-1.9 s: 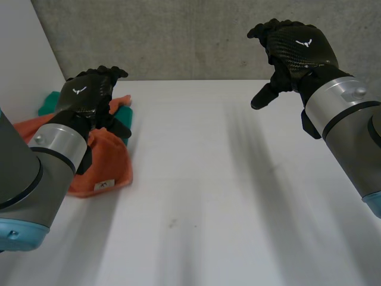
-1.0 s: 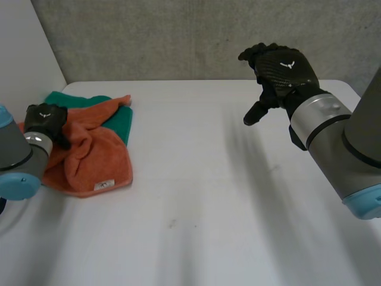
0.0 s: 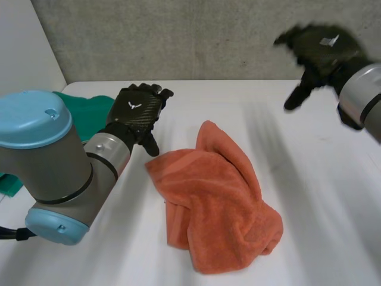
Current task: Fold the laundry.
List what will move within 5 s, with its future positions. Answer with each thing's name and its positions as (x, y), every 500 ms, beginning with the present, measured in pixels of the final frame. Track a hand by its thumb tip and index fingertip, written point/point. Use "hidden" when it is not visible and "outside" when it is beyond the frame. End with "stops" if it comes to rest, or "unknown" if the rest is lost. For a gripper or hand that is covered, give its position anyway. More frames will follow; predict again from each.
orange towel: (217, 201) (216, 175) (214, 144) (211, 114) (202, 147) (202, 176) (202, 182) (188, 122) (195, 92) (208, 153) (211, 156)
left robot hand: (154, 153)/(171, 94) (143, 162)/(157, 103) (138, 171)/(148, 112) (154, 168)/(152, 114) (146, 122)/(149, 94) (145, 110)/(151, 97) (133, 126)/(140, 112) (123, 132)/(130, 117) (129, 154)/(141, 125) (129, 194)/(149, 156) (125, 191)/(141, 157)
right robot hand: (288, 107)/(276, 42) (266, 91)/(256, 50) (243, 68)/(239, 46) (232, 45)/(233, 22) (275, 159)/(243, 116) (279, 177)/(241, 122) (249, 155)/(223, 122) (235, 157)/(212, 142) (314, 137)/(304, 122) (309, 184)/(296, 148) (305, 188)/(298, 170)

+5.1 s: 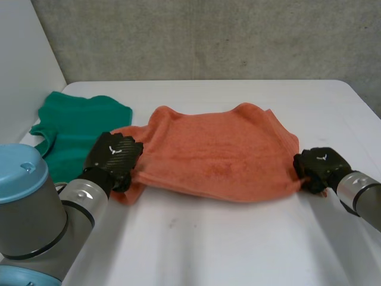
orange towel: (211, 155) (213, 159) (215, 163) (216, 162) (216, 160) (228, 185) (233, 190) (232, 180) (231, 178) (230, 176) (267, 180)
left robot hand: (124, 188)/(139, 155) (126, 187)/(144, 156) (128, 186)/(148, 157) (127, 185)/(147, 160) (126, 184)/(144, 164) (99, 231)/(123, 202) (91, 214)/(111, 185) (100, 183)/(116, 153) (105, 185)/(121, 146) (110, 187)/(126, 139) (113, 187)/(127, 134)
right robot hand: (305, 187)/(299, 174) (327, 176)/(323, 165) (349, 166)/(346, 156) (355, 165)/(352, 155) (357, 165)/(354, 156) outside (361, 167)/(341, 147) (363, 169)/(346, 151) (367, 173)/(354, 156) (372, 176)/(363, 162) outside

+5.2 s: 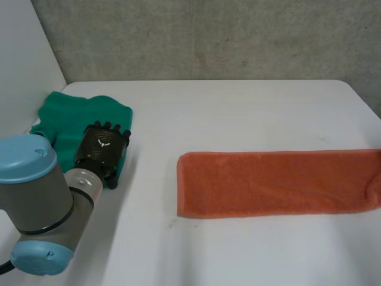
orange towel: (292, 184) (250, 180) (250, 180) (250, 180) (244, 182) (243, 182) (239, 188) (235, 192) stops
left robot hand: (113, 186)/(127, 133) (124, 178)/(140, 126) (197, 197)/(223, 160) (190, 199)/(208, 173) (177, 212)/(196, 181) (178, 214)/(198, 181) (177, 190)/(193, 144) (180, 177)/(193, 120) (202, 204)/(212, 152) (216, 185)/(246, 124) (214, 175)/(253, 111)
right robot hand: outside (210, 199)/(170, 169) (303, 212)/(276, 166) (310, 217)/(288, 174) (315, 214)/(297, 177) (311, 201)/(303, 184) (274, 199)/(257, 162) (247, 199)/(224, 147) (259, 205)/(241, 161) (275, 220)/(262, 171) (276, 221)/(265, 178)

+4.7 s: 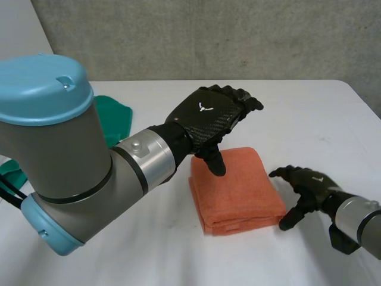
orange towel: (236, 192) (235, 191) (249, 169) (289, 152) (329, 135) (361, 121) stops
left robot hand: (220, 173)/(261, 107) (210, 177)/(247, 114) (207, 177)/(244, 114) (207, 177)/(242, 116) (206, 178)/(239, 117) (195, 170)/(224, 110) (145, 132)/(160, 71) (68, 140)/(80, 101) (41, 150)/(46, 130) (44, 148)/(49, 127) (47, 147)/(51, 123)
right robot hand: (283, 226)/(271, 175) (272, 218)/(261, 181) (283, 157)/(271, 139) outside outside outside outside (247, 164)/(224, 112) (256, 218)/(228, 167) (269, 210)/(243, 157) (283, 201)/(259, 148)

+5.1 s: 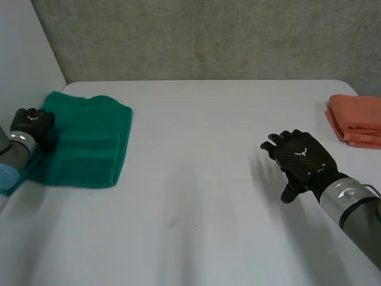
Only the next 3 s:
green towel: (74, 143) (85, 137) (178, 174) (201, 184) (201, 184) (200, 181) (185, 171)
left robot hand: (48, 147)/(52, 122) (62, 108)/(70, 82) (183, 173)/(201, 115) (207, 193)/(227, 138) (200, 196)/(219, 154) (188, 181)/(203, 152) (138, 186)/(163, 142)
right robot hand: (285, 200)/(263, 146) (287, 197)/(265, 143) (301, 183)/(282, 129) (291, 189)/(271, 136) (274, 200)/(251, 150) (287, 187)/(265, 138) (261, 169)/(223, 134)

